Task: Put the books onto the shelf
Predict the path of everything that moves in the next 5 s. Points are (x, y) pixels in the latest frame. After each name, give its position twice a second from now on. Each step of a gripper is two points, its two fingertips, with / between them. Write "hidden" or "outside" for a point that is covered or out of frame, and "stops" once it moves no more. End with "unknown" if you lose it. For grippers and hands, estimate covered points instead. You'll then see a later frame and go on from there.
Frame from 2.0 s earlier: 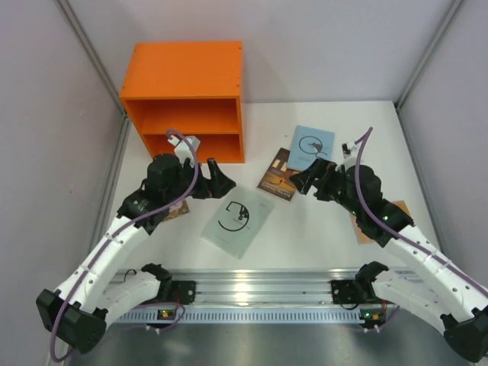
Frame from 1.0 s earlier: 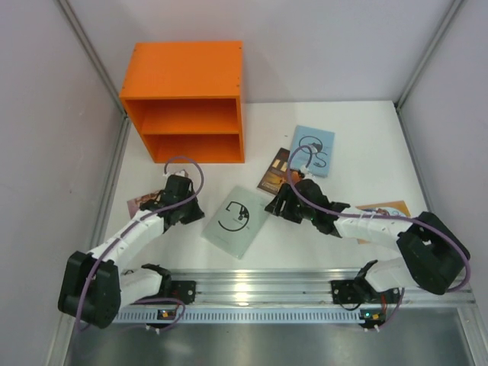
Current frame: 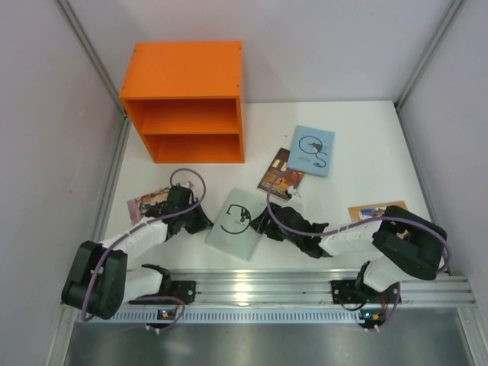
pale green book: (237, 224) (237, 224) (236, 223) (233, 218) (238, 216) (240, 182) (241, 176) (237, 178) (240, 185) (251, 214) (253, 219)
robot's left gripper: (213, 226)/(213, 226) (213, 225)/(213, 225) (214, 225)/(214, 225) (215, 229)/(215, 229) (206, 211)/(221, 203) (209, 205)/(220, 193) (213, 215)/(220, 199) (216, 207)/(219, 195) (222, 200)/(222, 198) (231, 217)/(232, 216) (232, 223)/(233, 223)
robot's right gripper: (250, 223)/(261, 227) (246, 216)/(257, 220) (249, 219)/(257, 221) (238, 215)/(240, 216) (247, 215)/(249, 216) (252, 181)/(253, 183) (254, 176)/(255, 178) (247, 180)/(248, 181) (250, 191)/(252, 193) (289, 180)/(301, 176) (278, 205)/(279, 202)

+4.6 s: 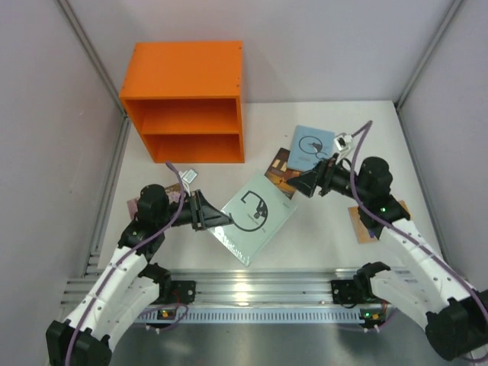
pale green book: (252, 218) (253, 219) (246, 209) (229, 181) (211, 155) (200, 159) (192, 156) (184, 133) (194, 127) (203, 123) (205, 125)
robot's left gripper: (231, 220)/(232, 219) (232, 224)/(233, 223) (214, 191)/(222, 183) (174, 182)/(188, 167) (196, 192)/(197, 176) (193, 175)/(192, 172) (188, 169)/(188, 165) (180, 143)/(180, 139) (194, 136)/(193, 132) (202, 133)/(202, 127) (206, 143)/(209, 131)
robot's right gripper: (287, 180)/(298, 175) (276, 208)/(277, 205) (269, 189)/(269, 189) (247, 158)/(247, 159) (235, 157)/(235, 159) (221, 166)/(221, 168) (253, 159)/(252, 171) (280, 157)/(279, 167) (284, 155)/(284, 165) (289, 154)/(290, 165) (288, 156)/(289, 167)

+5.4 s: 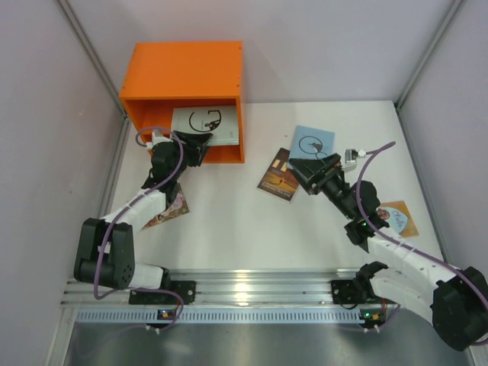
pale green book: (205, 126) (204, 120) (207, 114) (208, 115) (208, 115) (208, 115) (208, 115) (208, 113) stops
robot's left gripper: (208, 145)/(210, 134) (209, 136)/(210, 132) (213, 130)/(213, 127) (215, 140)/(216, 129) (205, 149)/(212, 140) (209, 133)/(209, 133) (212, 136)/(212, 136) (214, 134)/(214, 134) (213, 133)/(213, 133) (212, 131)/(212, 131) (211, 129)/(211, 129)

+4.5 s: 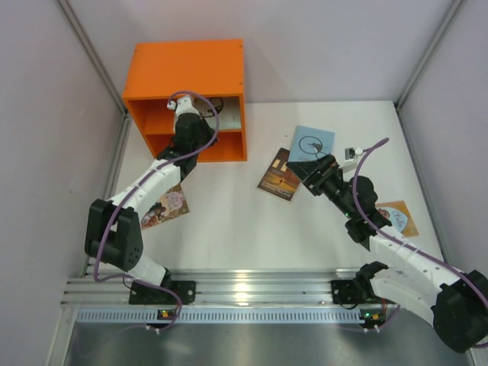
robot's left gripper: (212, 131)/(212, 131) (211, 129)/(211, 129) (211, 126)/(211, 126) (197, 125)/(197, 125) (162, 131)/(162, 131) (166, 131)/(166, 131) (170, 130)/(170, 130) (171, 128)/(171, 128) (171, 126)/(171, 126) (175, 125)/(175, 125) (177, 126)/(177, 126)

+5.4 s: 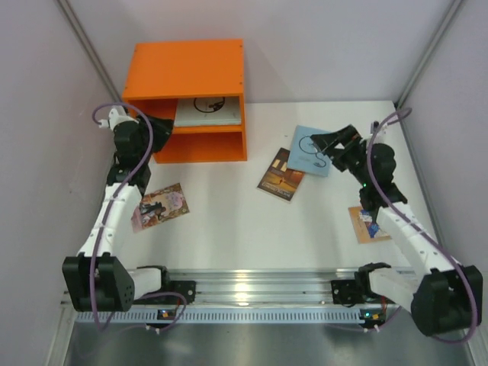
light blue book: (311, 150) (311, 150) (311, 150) (314, 150) (317, 150) (306, 149) (278, 178) (258, 185) (243, 177) (216, 157) (195, 136)
robot's left gripper: (166, 130)/(172, 121) (202, 169)/(221, 161) (202, 166)/(221, 161) (202, 158)/(217, 154) (201, 151)/(217, 147) (207, 158)/(218, 153) (229, 185)/(237, 180) (232, 187)/(238, 181) (235, 183)/(235, 182) (201, 159)/(201, 157) (182, 138)/(182, 135)
robot's right gripper: (312, 137)/(325, 149) (333, 154)/(346, 171) (322, 160)/(331, 177) (320, 155)/(324, 170) (328, 164)/(328, 164) (326, 165)/(326, 166) (301, 194)/(301, 194) (285, 196)/(285, 196) (280, 193)/(280, 195) (290, 179)/(290, 186) (292, 178)/(294, 186)

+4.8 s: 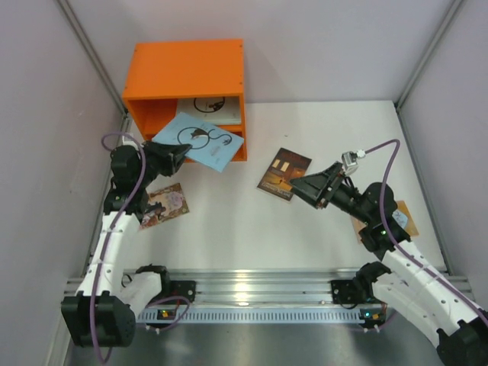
light blue book: (198, 141) (189, 127) (187, 116) (197, 113) (203, 112) (204, 114) (206, 117) (205, 114) (206, 111) (208, 108) (208, 107)
robot's left gripper: (189, 148)/(189, 146) (178, 130)/(178, 128) (182, 122)/(182, 120) (192, 117)/(192, 115) (198, 124)/(198, 118) (204, 133)/(205, 124) (207, 132)/(208, 128) (207, 127)/(207, 125) (208, 120)/(208, 118) (210, 125)/(211, 114) (210, 127)/(212, 114)
robot's right gripper: (290, 179)/(292, 187) (293, 175)/(296, 183) (290, 172)/(293, 181) (288, 170)/(291, 180) (288, 168)/(291, 177) stops

